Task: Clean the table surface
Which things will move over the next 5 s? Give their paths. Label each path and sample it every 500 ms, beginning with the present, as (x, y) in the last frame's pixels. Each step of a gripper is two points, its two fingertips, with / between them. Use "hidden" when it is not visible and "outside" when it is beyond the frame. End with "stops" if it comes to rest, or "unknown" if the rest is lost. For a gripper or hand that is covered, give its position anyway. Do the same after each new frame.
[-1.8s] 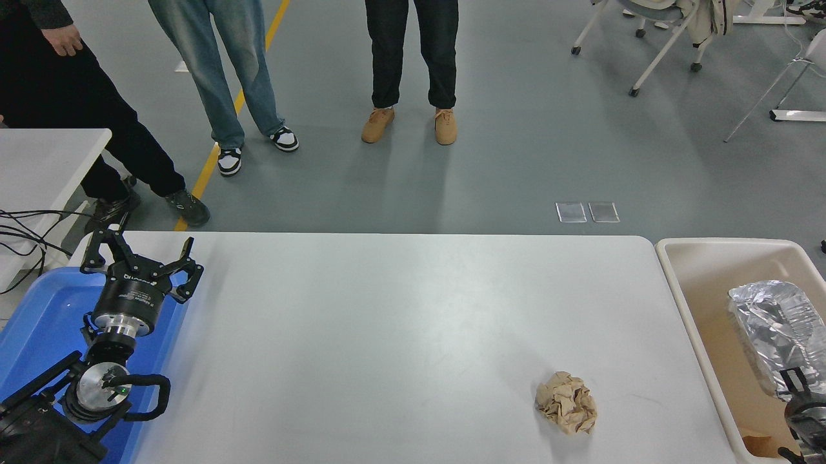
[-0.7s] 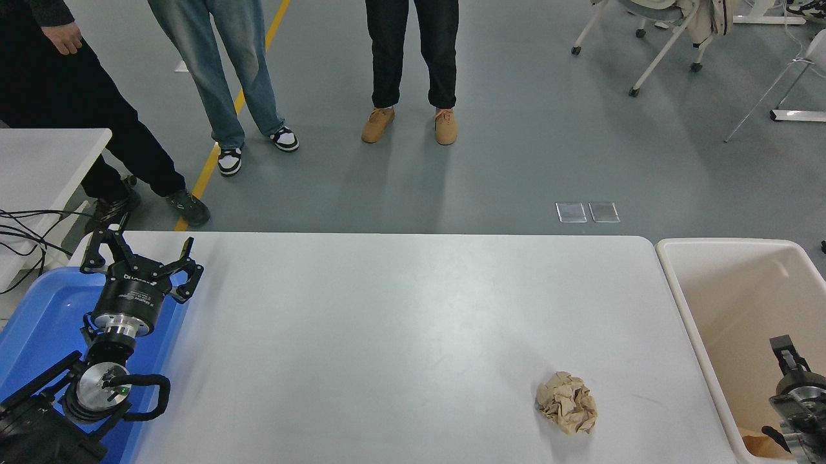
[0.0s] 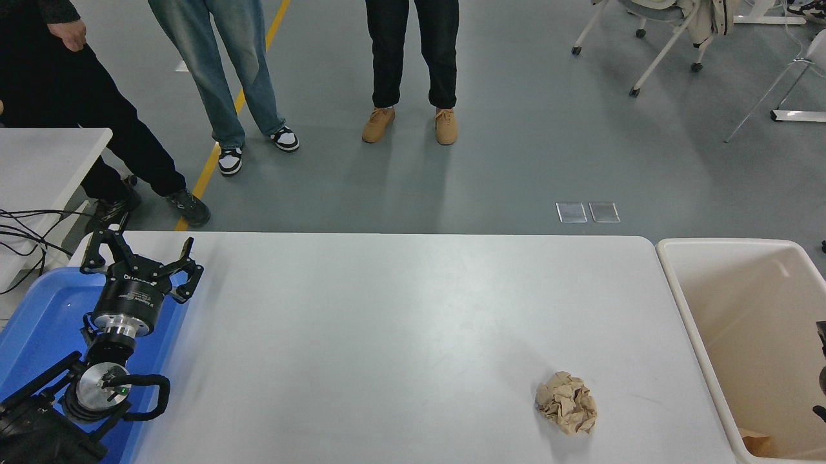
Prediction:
right gripper: (825, 354)/(822, 324) outside outside (797, 281)/(815, 227) (751, 256)/(772, 199) (700, 260)/(702, 206) (661, 255)/(655, 204) (601, 226)/(619, 172) (621, 228)/(651, 180) (638, 232)/(669, 184) (643, 245)/(664, 194)

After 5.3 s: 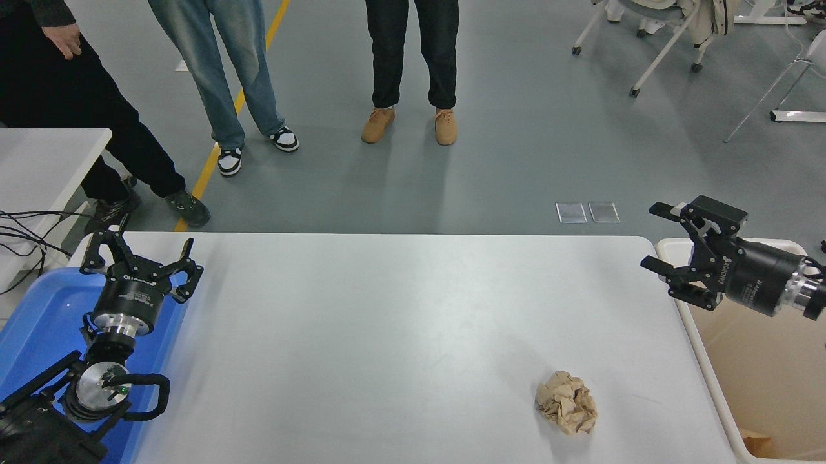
crumpled brown paper ball: (567, 402) (567, 402) (567, 402) (567, 402) (567, 402) (567, 402) (572, 408) (563, 419) (561, 422) (561, 415) (564, 421)
right gripper: (643, 262)/(652, 209) (601, 288)/(601, 267) (580, 326)/(567, 327) (582, 370)/(560, 381) (574, 385)/(551, 404) (566, 386)/(542, 404) (564, 391)/(540, 408) (563, 403)/(536, 423) (567, 411)/(537, 436) (562, 400)/(532, 423) (570, 408)/(537, 434)

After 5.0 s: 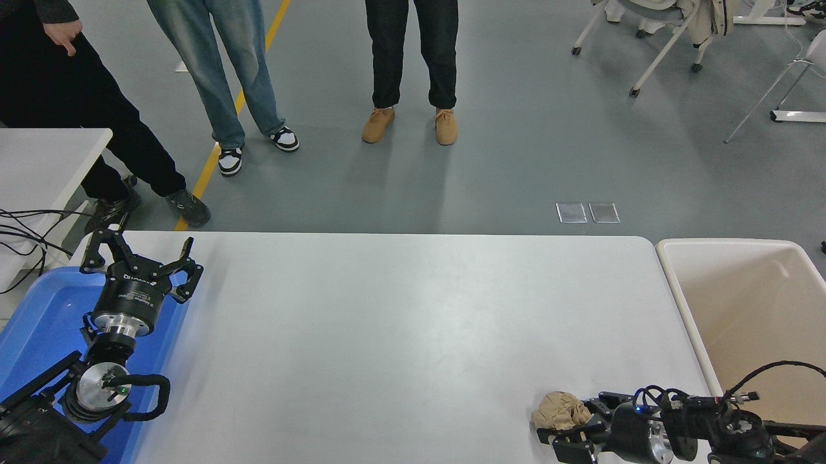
crumpled brown paper ball: (564, 421) (568, 409) (583, 372) (617, 308) (677, 237) (742, 185) (797, 176) (824, 227) (825, 314) (825, 343) (792, 327)
right gripper: (570, 409)/(537, 434) (575, 397)/(544, 418) (583, 365)/(560, 380) (603, 308)/(591, 313) (652, 240)/(648, 233) (718, 189)/(716, 172) (777, 178)/(780, 157) outside outside (817, 351)/(820, 329) (789, 326)/(790, 305)

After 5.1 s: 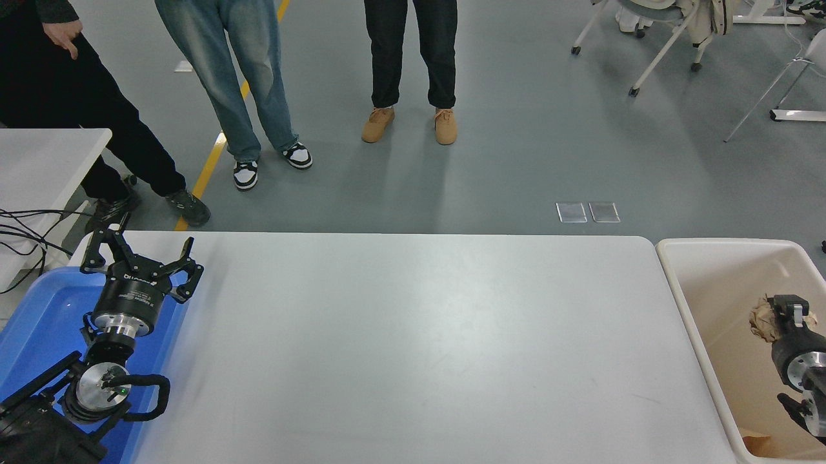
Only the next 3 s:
right gripper: (781, 318)/(781, 298) (781, 303)/(782, 280) (785, 308)/(787, 277) (797, 317)/(798, 280) (773, 301)/(783, 256) (729, 249)/(759, 202) (686, 211)/(731, 169)

